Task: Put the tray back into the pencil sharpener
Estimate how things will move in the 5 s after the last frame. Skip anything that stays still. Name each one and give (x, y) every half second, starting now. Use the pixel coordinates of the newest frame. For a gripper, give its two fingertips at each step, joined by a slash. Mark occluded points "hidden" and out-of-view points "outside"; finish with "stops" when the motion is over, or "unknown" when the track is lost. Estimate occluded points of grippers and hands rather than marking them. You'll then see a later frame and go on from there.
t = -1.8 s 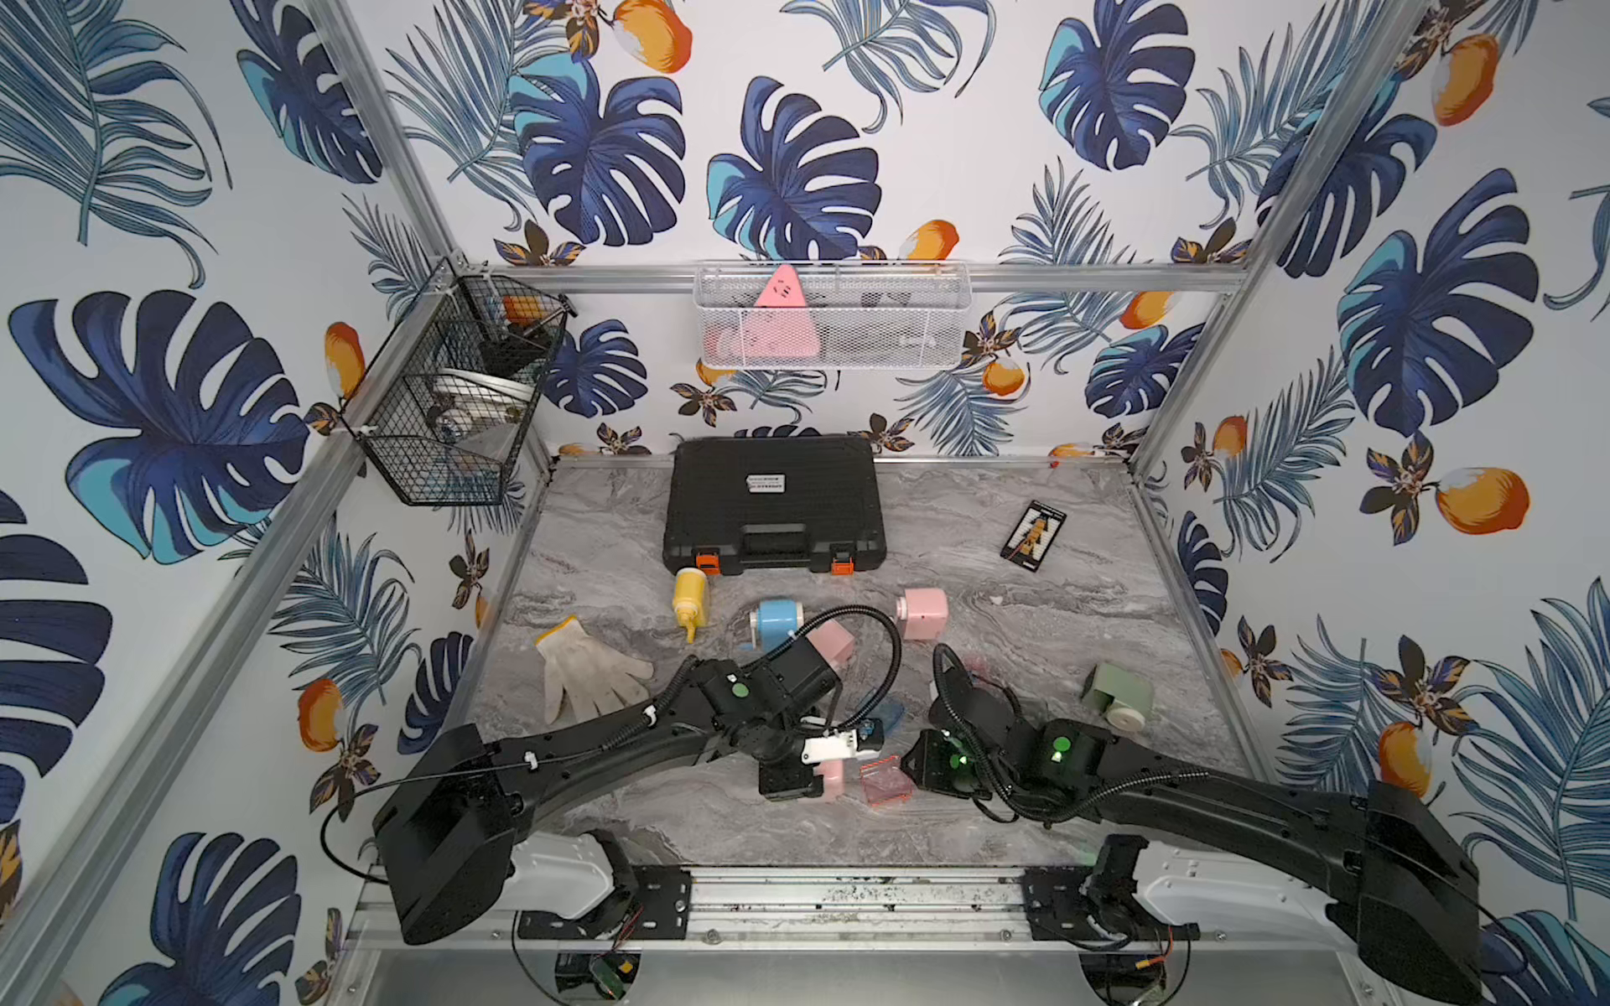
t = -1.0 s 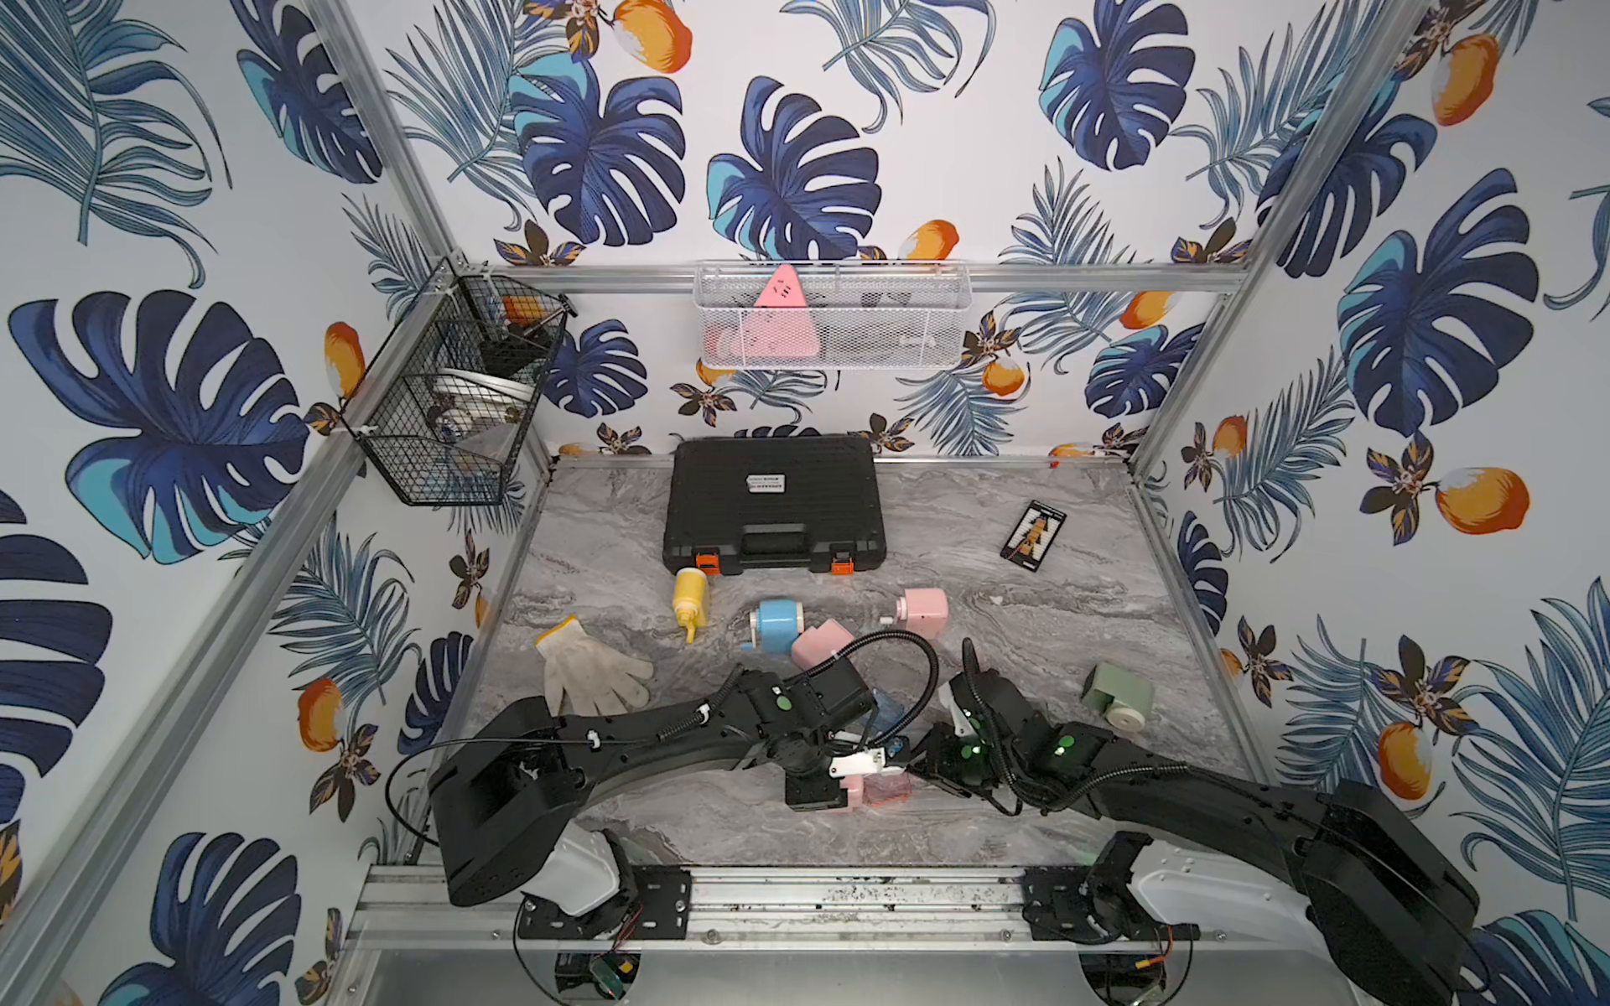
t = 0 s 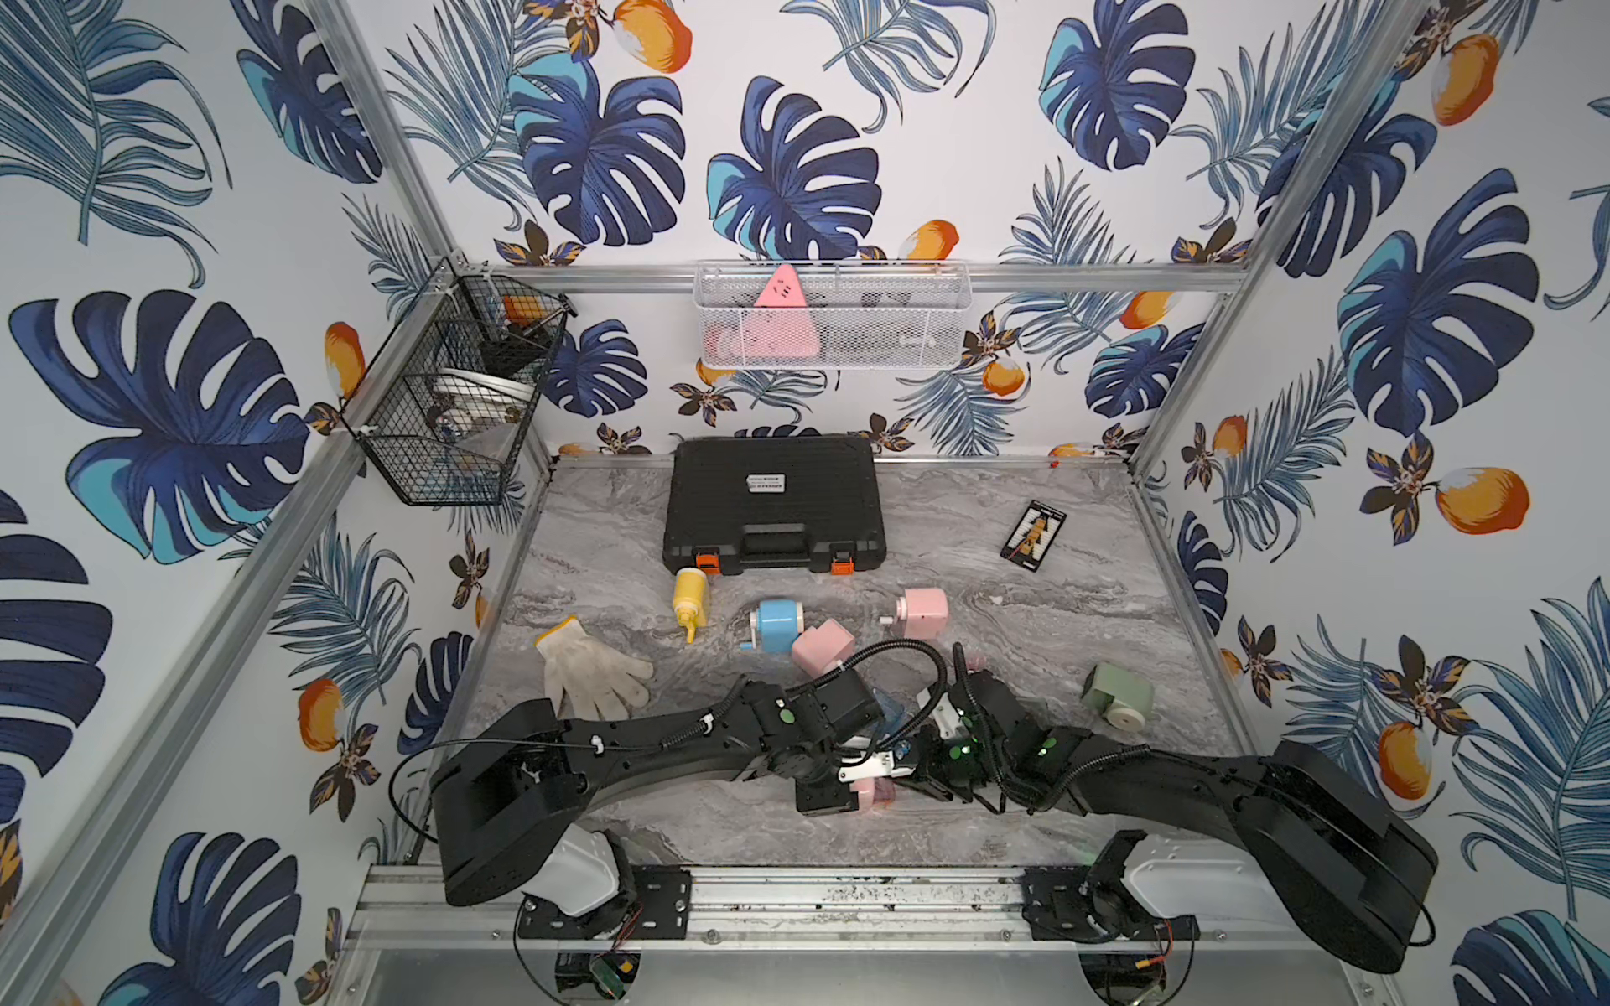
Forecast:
pink pencil sharpener: (863, 790) (863, 790) (863, 790) (859, 790) (856, 775) (837, 716) (781, 628) (737, 584) (734, 589) stops
translucent pink tray: (878, 790) (875, 790) (873, 790) (869, 790) (866, 775) (846, 713) (800, 634) hidden hidden hidden hidden
robot's left gripper: (845, 765)/(848, 807) (846, 765)/(849, 807) (847, 765)/(851, 807) (847, 765)/(851, 807) (844, 753)/(850, 796) (834, 703)/(853, 743) (758, 618)/(788, 644) (708, 571)/(744, 583) (703, 564)/(740, 571) (716, 572)/(751, 577) (720, 584)/(754, 589)
robot's right gripper: (882, 772)/(891, 778) (903, 760)/(910, 764) (889, 784)/(890, 784) (873, 789)/(875, 790) (885, 769)/(891, 773) (919, 739)/(927, 743) stops

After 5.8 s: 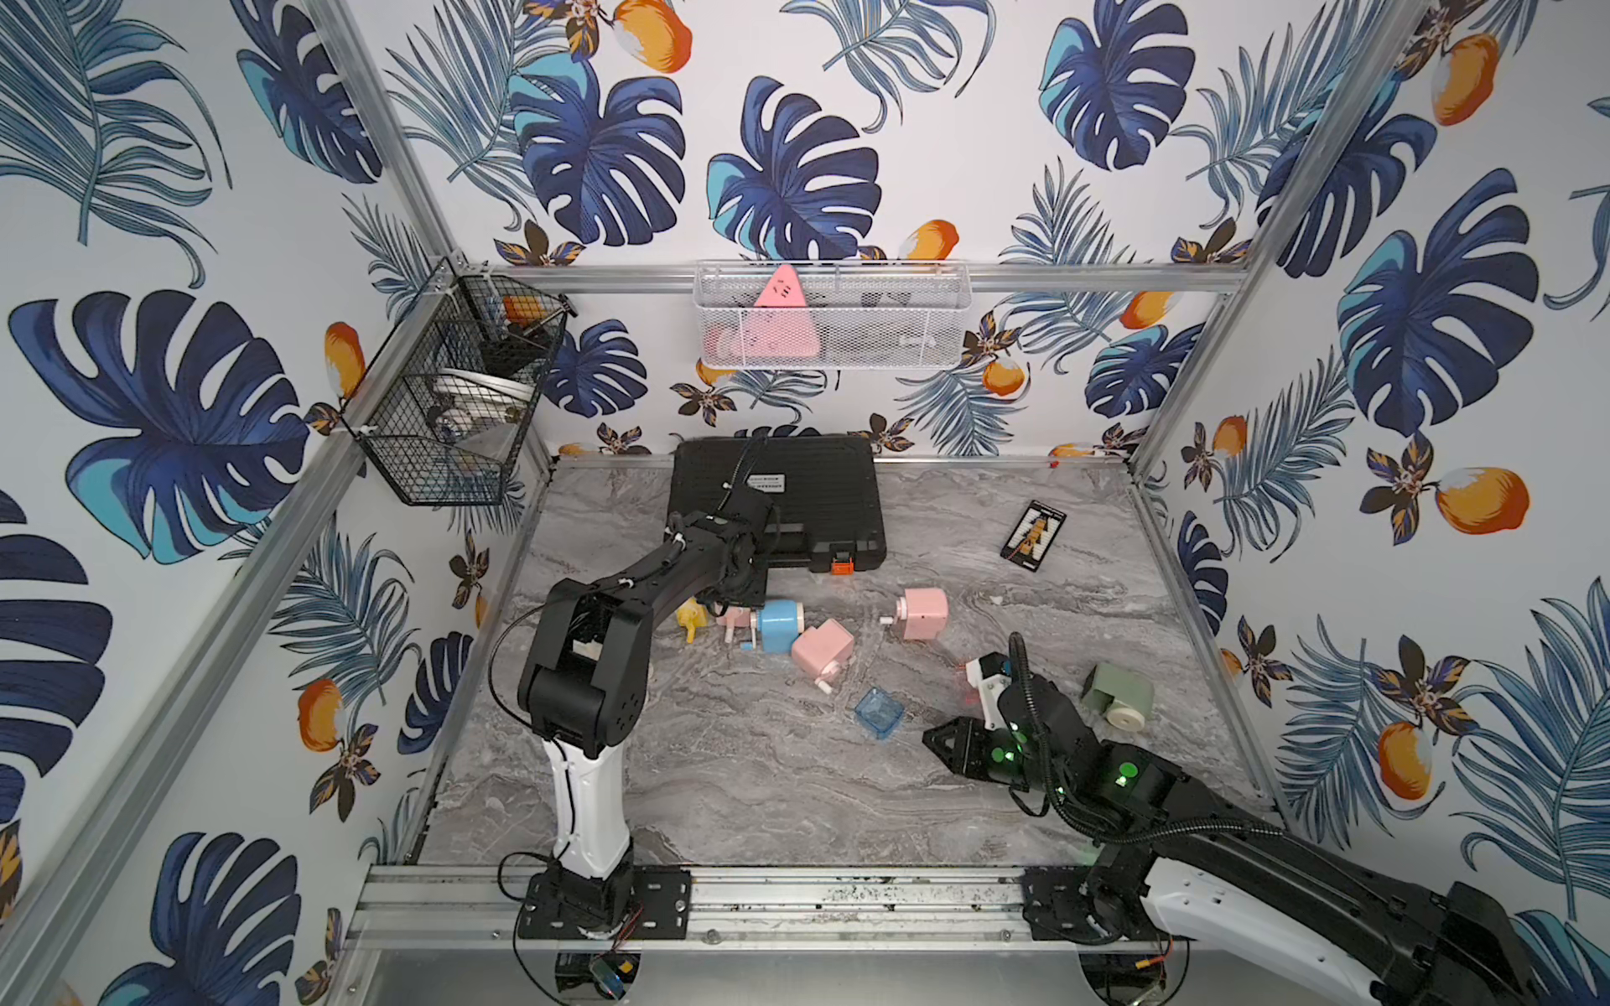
translucent blue tray: (878, 714) (878, 714) (878, 714) (878, 714) (878, 714) hidden hidden hidden hidden hidden (875, 752)
robot's left gripper: (718, 593)/(751, 596) (714, 594)/(756, 596) (712, 555)/(755, 558) (715, 562)/(760, 568) (714, 565)/(759, 572) (712, 565)/(757, 572) (712, 565)/(756, 573) (699, 561)/(746, 567) (696, 555)/(743, 561) (696, 555)/(743, 562) (707, 559)/(754, 572)
robot's right gripper: (923, 738)/(934, 740) (923, 740)/(934, 742) (918, 736)/(930, 739) (894, 725)/(911, 723) (858, 731)/(878, 719) (859, 727)/(873, 717) (865, 728)/(868, 726) (863, 740)/(864, 737) (872, 776)/(873, 773) (868, 784)/(870, 761) (852, 753)/(867, 725)

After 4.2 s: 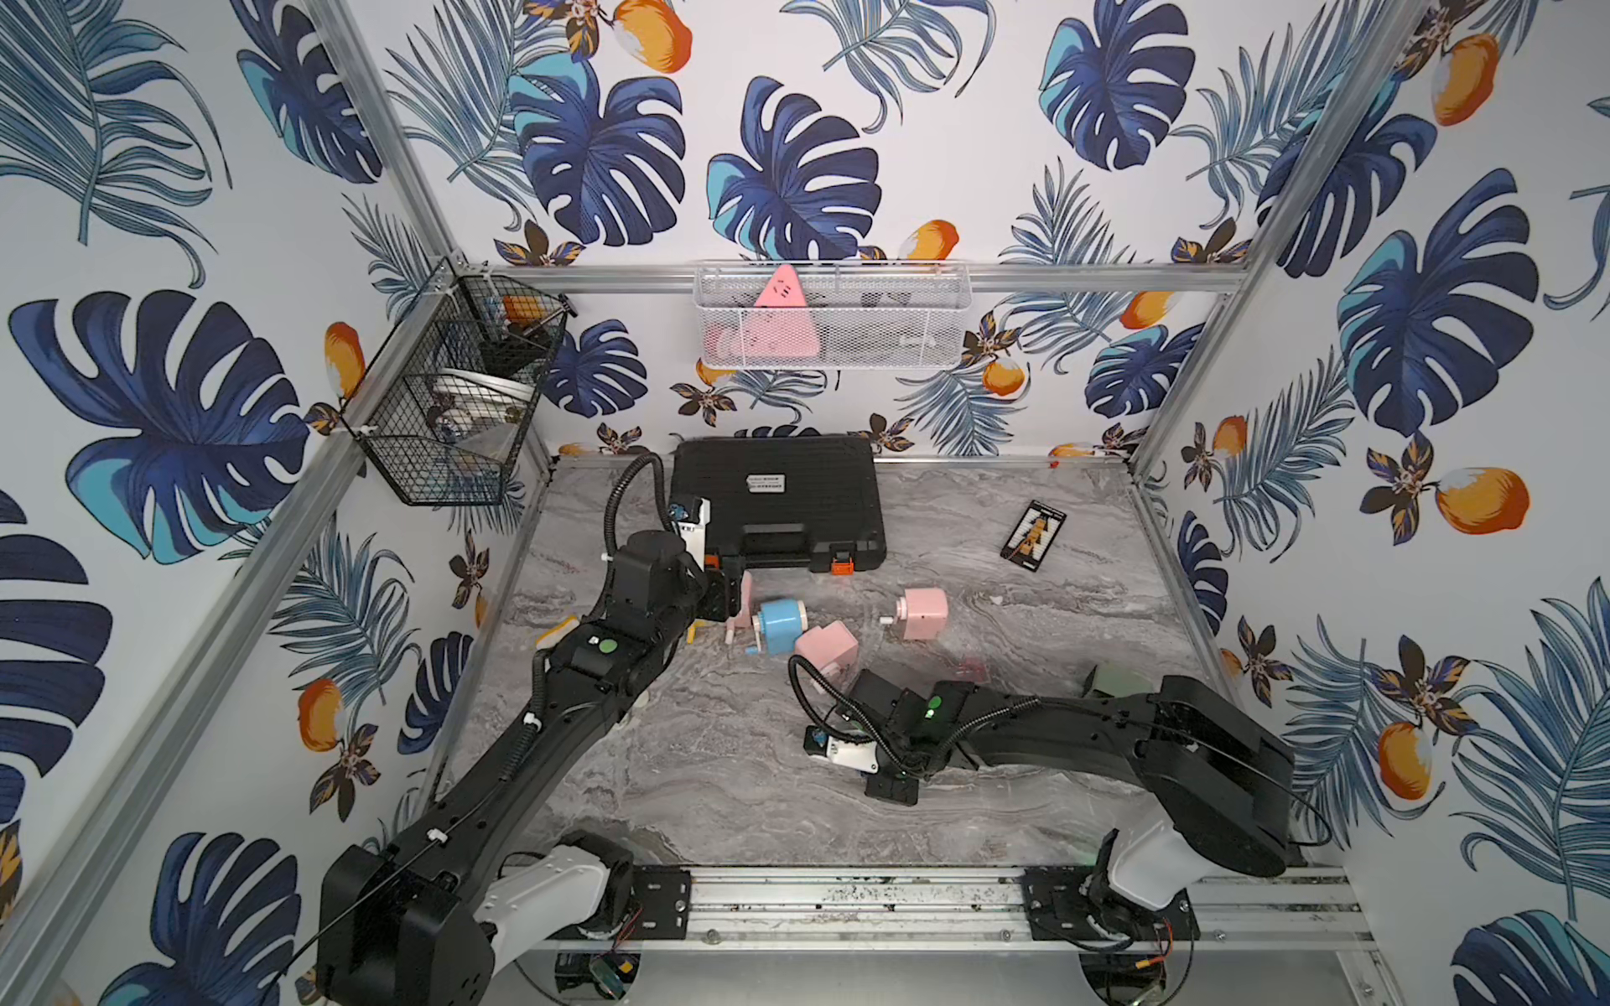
robot's left gripper: (696, 555)/(743, 561) (698, 557)/(744, 564) (741, 568)/(778, 597) (776, 591)/(787, 637) (782, 593)/(791, 636) (782, 600)/(790, 641) (781, 604)/(789, 642) (781, 613)/(788, 643) (777, 609)/(784, 640) (770, 591)/(779, 626) (767, 596)/(776, 636)
robot's right gripper: (870, 776)/(870, 773) (860, 773)/(866, 742) stops

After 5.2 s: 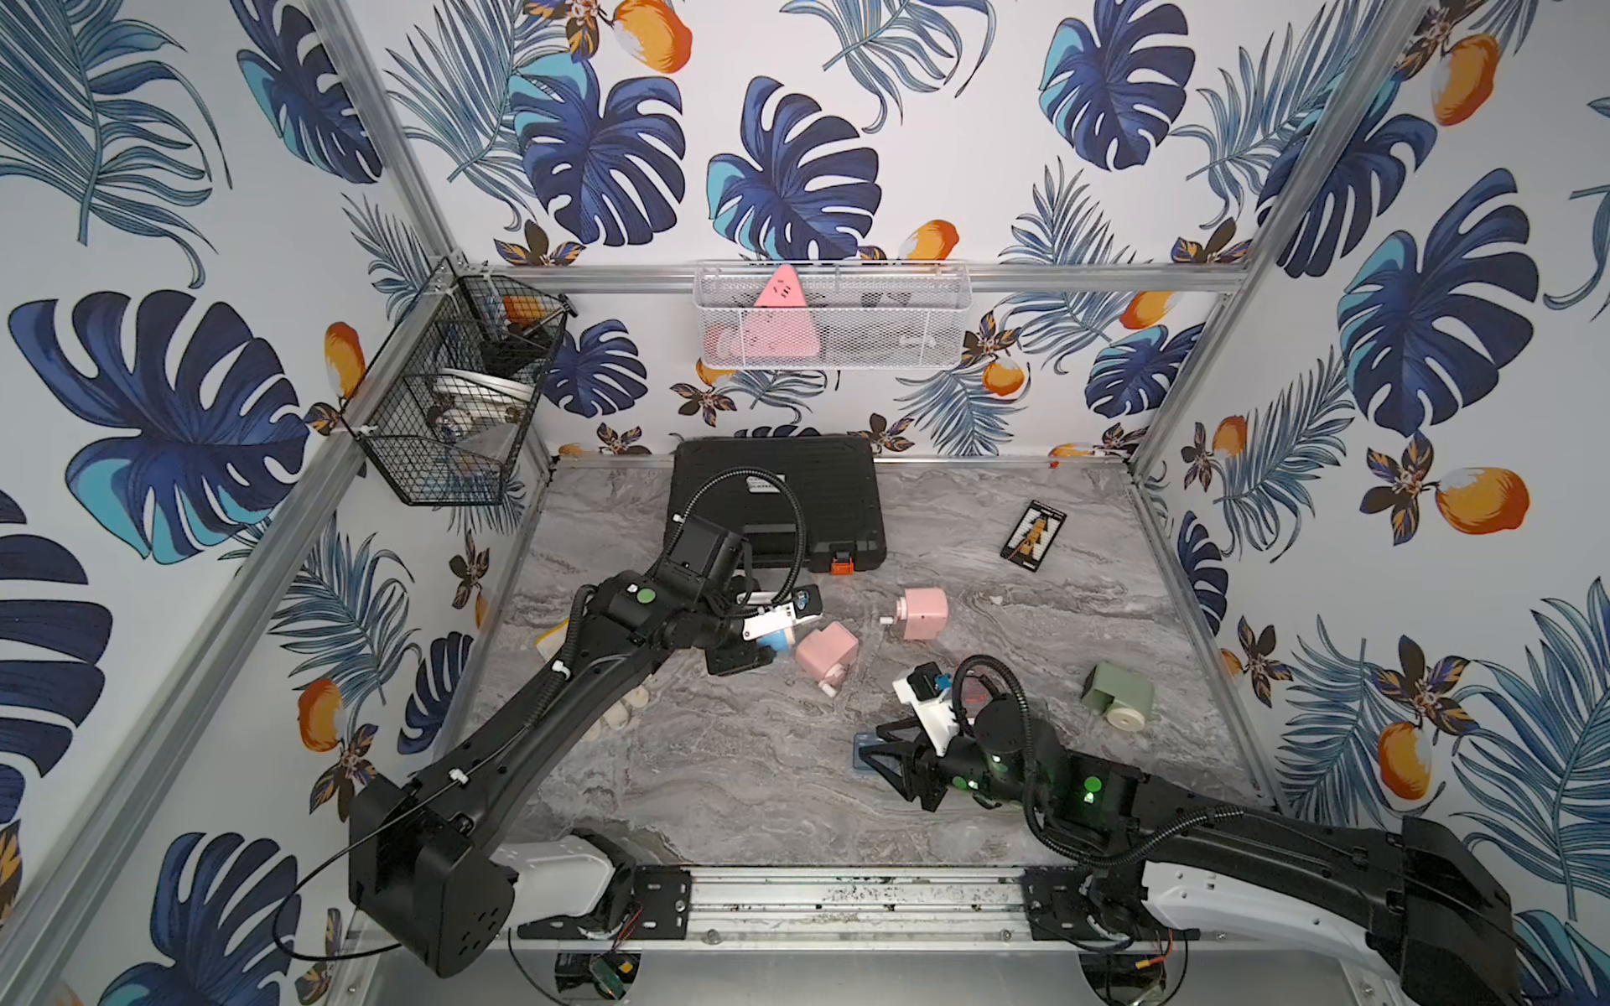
blue pencil sharpener: (767, 634) (771, 694) (792, 747) (822, 757) (831, 755) stops
robot's left gripper: (765, 612)/(772, 654) (766, 676)/(767, 721) (794, 725)/(790, 770) (824, 733)/(819, 775) (834, 729)/(830, 771) stops
robot's right gripper: (860, 753)/(877, 733) (874, 742)/(893, 735) (884, 761)/(906, 763) (905, 749)/(927, 757) (891, 748)/(911, 757) (887, 746)/(906, 754) (881, 747)/(896, 754) (871, 746)/(883, 752) (875, 739)/(888, 747) (890, 750)/(890, 750) (869, 752)/(870, 753)

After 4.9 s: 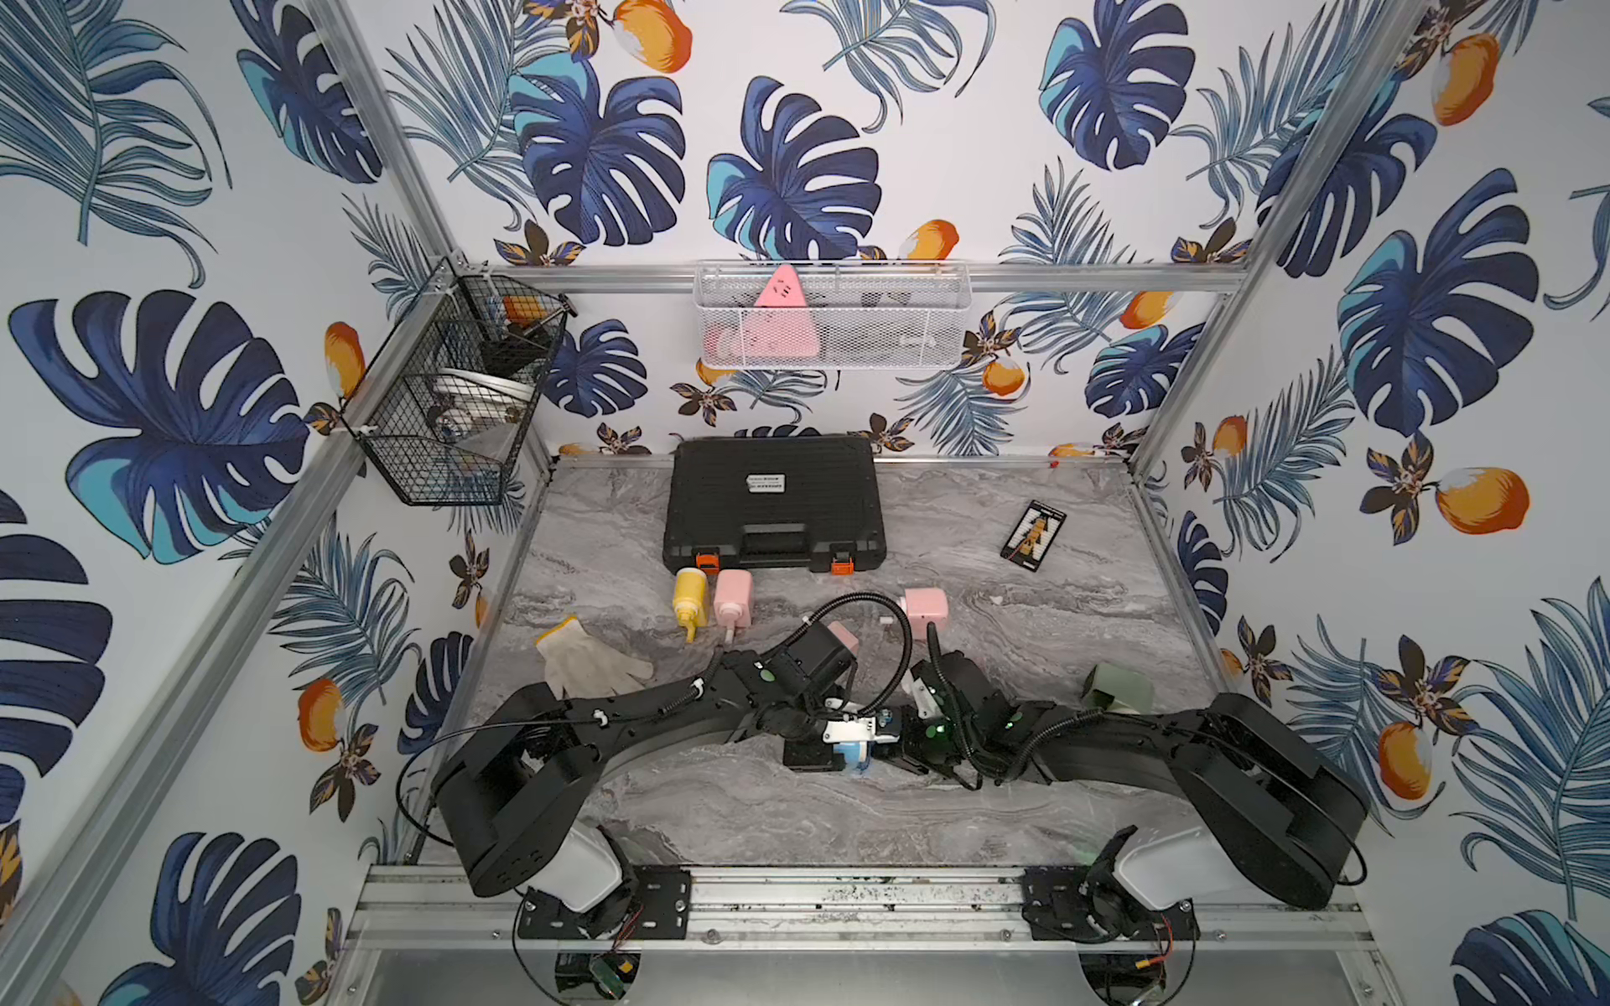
blue pencil sharpener: (843, 752) (843, 752) (843, 750) (845, 712) (853, 641) (805, 591) (800, 596) (795, 601) stops
translucent blue tray: (855, 752) (853, 752) (853, 750) (855, 712) (860, 636) hidden hidden hidden hidden hidden hidden
robot's left gripper: (843, 724)/(840, 766) (843, 724)/(841, 765) (842, 722)/(840, 764) (845, 682)/(849, 726) (840, 617)/(861, 656) (782, 554)/(819, 571) (762, 567)/(799, 573) (769, 581)/(805, 586) stops
robot's right gripper: (872, 752)/(873, 753) (862, 753)/(863, 753) (861, 754)/(862, 755) (904, 726)/(907, 728) (925, 713)/(930, 715) stops

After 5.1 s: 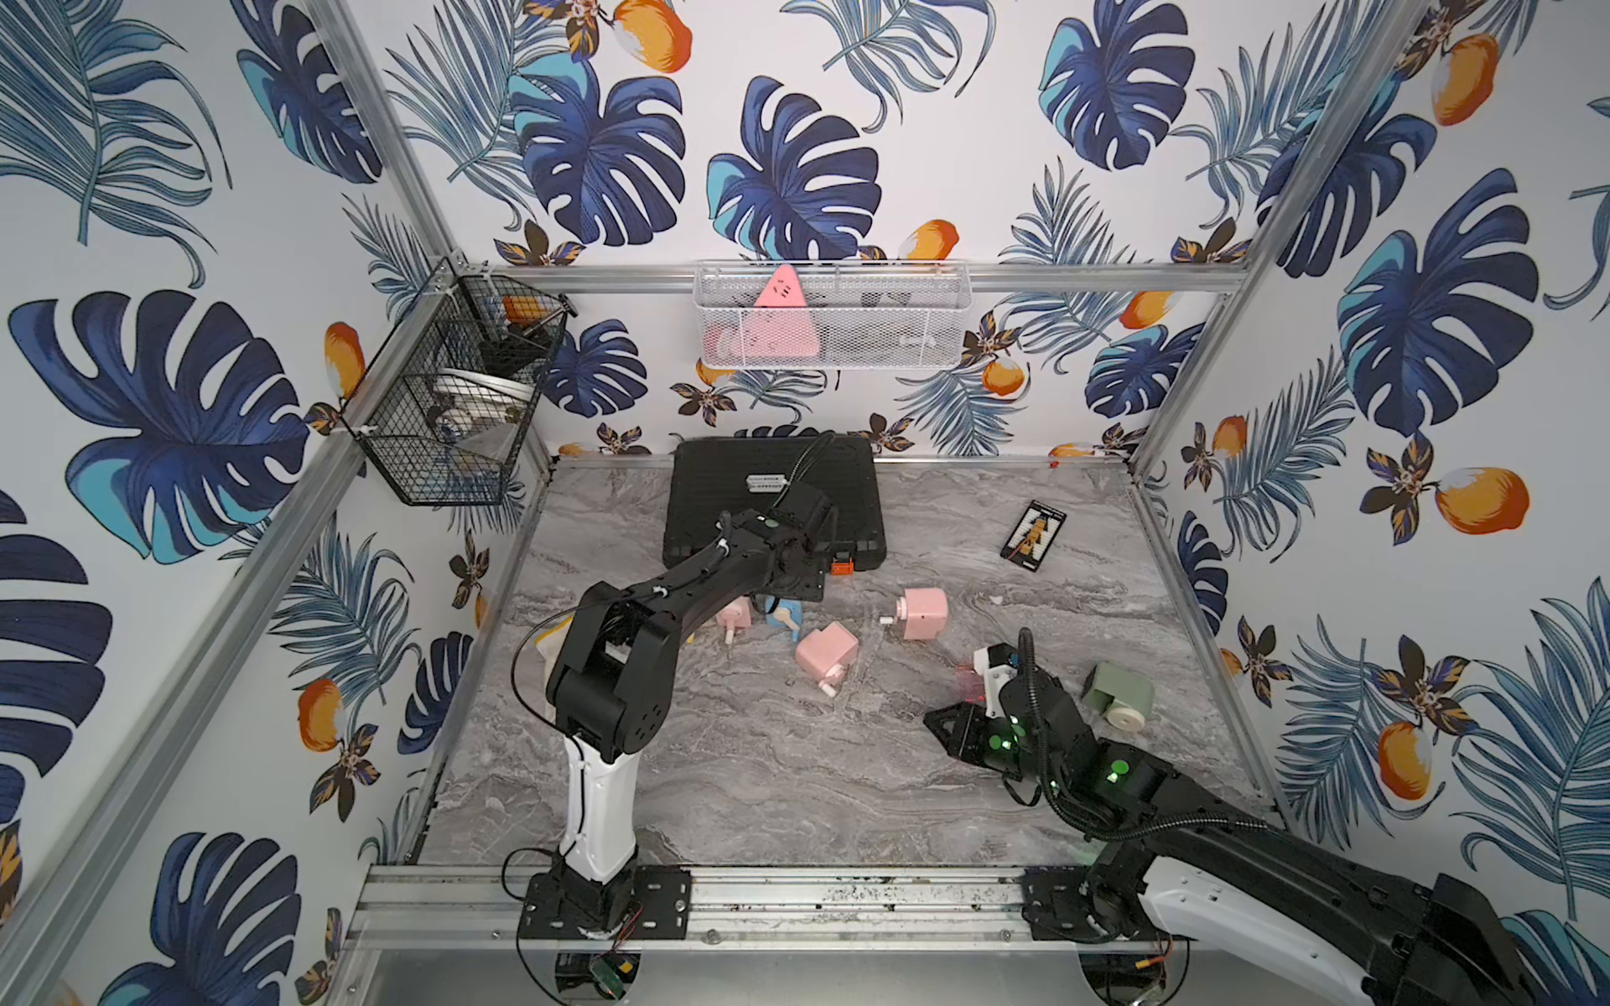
translucent pink tray: hidden (974, 747) (974, 747) hidden hidden hidden hidden hidden hidden (885, 754) (885, 754)
robot's left gripper: (762, 581)/(808, 585) (752, 549)/(798, 551) (744, 552)/(788, 556) (743, 549)/(786, 555) (742, 547)/(785, 553) (732, 543)/(775, 548) (717, 542)/(760, 545) (719, 541)/(761, 544) (720, 543)/(762, 546) (720, 543)/(762, 547) (735, 585)/(777, 584)
robot's right gripper: (925, 718)/(933, 721) (939, 707)/(951, 712) (956, 727)/(973, 731) (950, 740)/(967, 742) (949, 739)/(955, 739) (924, 744)/(926, 744) (892, 701)/(894, 700) (880, 754)/(880, 752) (879, 776)/(880, 774) (872, 780)/(876, 756) (865, 671)/(892, 656)

